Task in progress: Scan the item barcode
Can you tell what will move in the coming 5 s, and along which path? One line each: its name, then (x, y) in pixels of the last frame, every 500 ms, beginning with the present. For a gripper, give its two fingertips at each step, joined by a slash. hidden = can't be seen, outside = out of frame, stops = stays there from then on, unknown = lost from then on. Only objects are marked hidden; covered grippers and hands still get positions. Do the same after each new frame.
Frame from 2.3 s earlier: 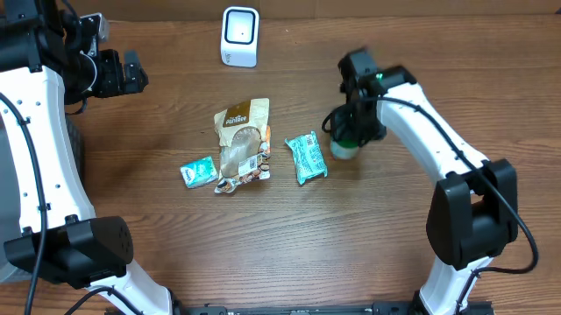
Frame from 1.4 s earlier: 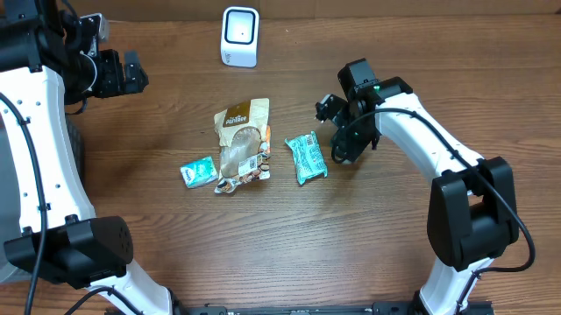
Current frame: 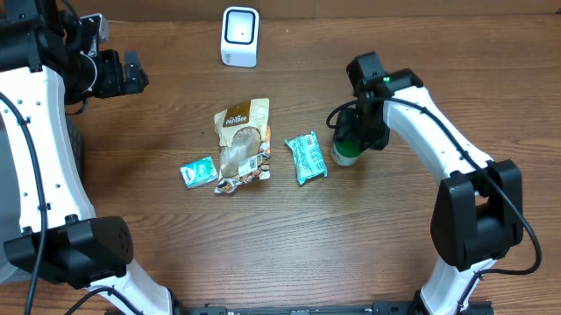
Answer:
white jar with green lid: (348, 148) (351, 131) (354, 144) (352, 145) (348, 146) (347, 145) (347, 147) stops
right gripper: (337, 139)/(364, 147) (339, 135)/(356, 121) (346, 151)/(362, 133) (340, 144)/(362, 132) (330, 136)/(369, 151) (334, 136)/(363, 145) (340, 151)/(357, 138) (342, 158)/(352, 136) (340, 158)/(348, 137) (339, 158)/(343, 137) (338, 156)/(342, 137)

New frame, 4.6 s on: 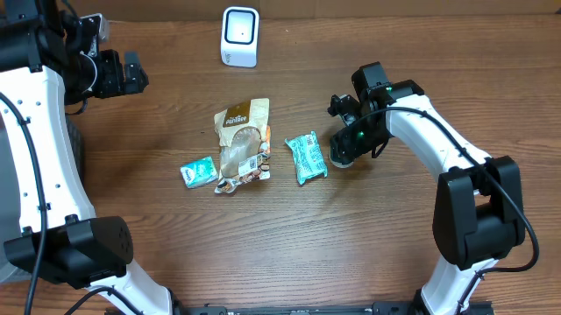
white jar with green lid: (345, 150) (345, 149) (342, 152) (315, 136) (289, 111) (279, 58) hidden hidden (239, 4) (239, 4) (274, 35)
right gripper: (338, 158)/(342, 137) (338, 155)/(342, 136) (336, 155)/(338, 136) (311, 133)/(316, 119) (288, 105)/(299, 99) (272, 61)/(286, 53) (248, 16)/(264, 11) (232, 2)/(250, 1) (229, 9)/(252, 4) (229, 10)/(253, 5) (263, 38)/(288, 34)

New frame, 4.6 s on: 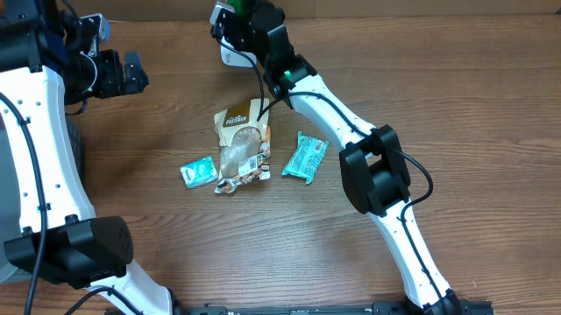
white jar with green lid: (239, 4) (283, 43) (326, 81) (370, 119) (408, 129) (417, 135) stops
teal wipes packet: (306, 157) (306, 157) (306, 157) (306, 157) (306, 157) (306, 157) (306, 157) (306, 157) (306, 157) hidden (313, 144)
right gripper: (229, 10)/(253, 5) (272, 44)/(297, 41) (315, 78)/(340, 77) (359, 112)/(384, 113) (396, 124)/(423, 130) (401, 129)/(435, 136) (389, 98)/(439, 112) (349, 111)/(395, 127) (299, 142)/(335, 159) (274, 167)/(302, 183) (299, 167)/(324, 180)

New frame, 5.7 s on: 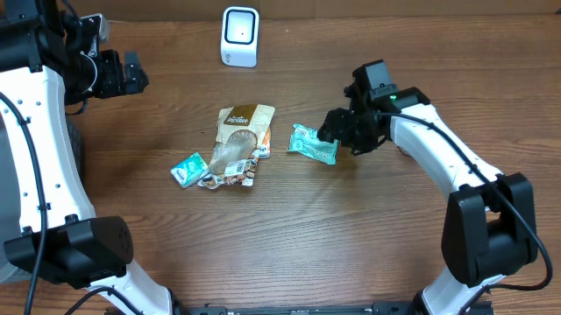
teal wipes packet: (313, 144) (313, 144) (309, 144) (307, 115) (298, 121) (297, 115) (295, 108) hidden (252, 4) (244, 4) hidden
right gripper: (322, 136)/(350, 147) (320, 148)/(339, 157) (319, 147)/(325, 151) (317, 118)/(323, 123) (309, 124)/(313, 128) (310, 117)/(315, 122) (295, 82)/(299, 85) (263, 23)/(268, 24) (254, 3)/(259, 3) (246, 3)/(252, 3) outside

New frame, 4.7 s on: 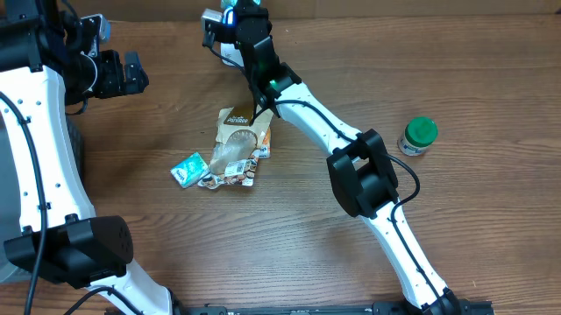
teal wipes packet: (241, 3) hidden (355, 70) (382, 124) (366, 129) (368, 130) (367, 131) (378, 133) (386, 134) stops
right gripper: (243, 3)/(249, 3) outside (361, 70)/(367, 73) (385, 130)/(391, 134) (372, 116)/(394, 131) (334, 103)/(360, 117) (352, 124)/(372, 136) (336, 118)/(359, 129) (308, 120)/(334, 129) (250, 150)/(280, 159) (243, 165)/(264, 174)

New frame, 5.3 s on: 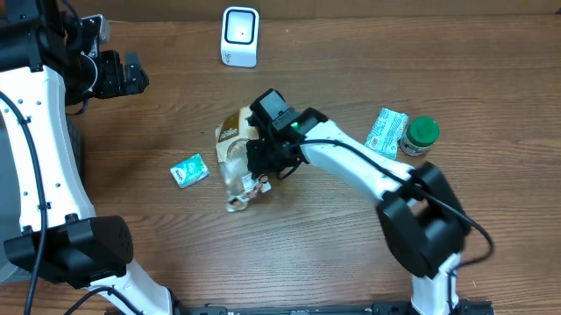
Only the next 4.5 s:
brown and beige snack pouch: (241, 157) (261, 161) (280, 164) (286, 156) (286, 156) (287, 171) (292, 179) stops
right gripper: (252, 170)/(258, 174) (274, 167)/(280, 171) (296, 164)/(302, 168) (273, 123)/(292, 137) (248, 121)/(264, 128) (242, 143)/(251, 150) (275, 153)/(293, 164) (326, 155)/(360, 169) (320, 154)/(352, 166) (315, 153)/(345, 162)

